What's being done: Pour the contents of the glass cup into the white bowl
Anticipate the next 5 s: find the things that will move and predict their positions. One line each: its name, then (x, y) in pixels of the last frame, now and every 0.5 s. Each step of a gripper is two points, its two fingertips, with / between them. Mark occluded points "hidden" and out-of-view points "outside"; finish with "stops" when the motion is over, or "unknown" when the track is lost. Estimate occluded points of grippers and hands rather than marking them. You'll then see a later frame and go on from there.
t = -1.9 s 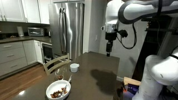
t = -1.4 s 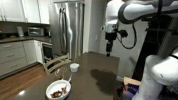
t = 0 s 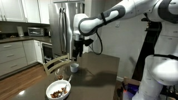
gripper: (81, 57)/(76, 61) (71, 61)/(65, 65) (66, 66)/(60, 70) (64, 68)/(58, 72) (64, 68)/(58, 72) (61, 67)/(56, 71) (59, 70)/(54, 75) (57, 73)/(52, 78) (58, 75)/(53, 80) (61, 73)/(58, 79) (63, 72)/(60, 77)

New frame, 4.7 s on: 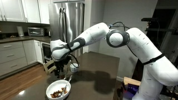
clear glass cup: (62, 74) (64, 74) (65, 73) (67, 73) (70, 73) (74, 74) (78, 75) (82, 76) (85, 77) stops
gripper: (63, 72)/(59, 78) (65, 72)/(61, 77) (68, 72)/(65, 77) (69, 72)/(67, 76) (72, 72)/(69, 76) (76, 73)/(74, 77) (80, 74)/(78, 78) (84, 75)/(82, 79) (88, 74)/(86, 79) (89, 72)/(87, 77) (91, 70)/(87, 75)

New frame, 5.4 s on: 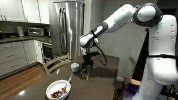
gripper: (92, 70)/(87, 73) (91, 70)/(85, 72) (92, 71)/(85, 72) (92, 71)/(84, 70) (90, 71)/(83, 69) (91, 75)/(83, 72) stops

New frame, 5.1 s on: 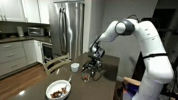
clear glass cup: (86, 76) (86, 76) (86, 76) (86, 76) (86, 76) (86, 76) (86, 77) (85, 77) (85, 77) (84, 76) (82, 74)
gripper: (90, 75)/(83, 72) (91, 76)/(84, 73) (90, 75)/(83, 72) (90, 76)/(83, 73) (90, 76)/(83, 73) (89, 77)/(82, 74) (89, 78)/(81, 75) (88, 78)/(81, 75) (88, 78)/(81, 75) (87, 76)/(81, 74) (86, 74)/(78, 71)

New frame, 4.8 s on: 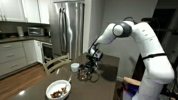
clear glass cup: (83, 74) (80, 73) (78, 72) (77, 73) (77, 72) (75, 68) (71, 68) (67, 71) (63, 75) (61, 77) (60, 76)
gripper: (87, 75)/(80, 72) (84, 73)/(76, 69) (81, 73)/(73, 70) (81, 75)/(73, 72) (80, 73)/(72, 70) (79, 70)/(70, 67) (75, 69)/(66, 66) (70, 74)/(62, 70) (67, 79)/(58, 75) (65, 81)/(56, 77) (64, 80)/(55, 76)

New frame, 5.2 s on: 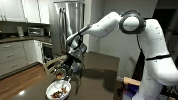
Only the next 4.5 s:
clear glass cup: (60, 76) (60, 77) (59, 78) (58, 79) (58, 79) (58, 79) (58, 81) stops
gripper: (64, 80)/(55, 76) (64, 81)/(55, 76) (62, 81)/(53, 77) (61, 81)/(52, 78) (61, 79)/(52, 76) (62, 81)/(53, 77) (63, 82)/(54, 79) (62, 82)/(53, 79) stops

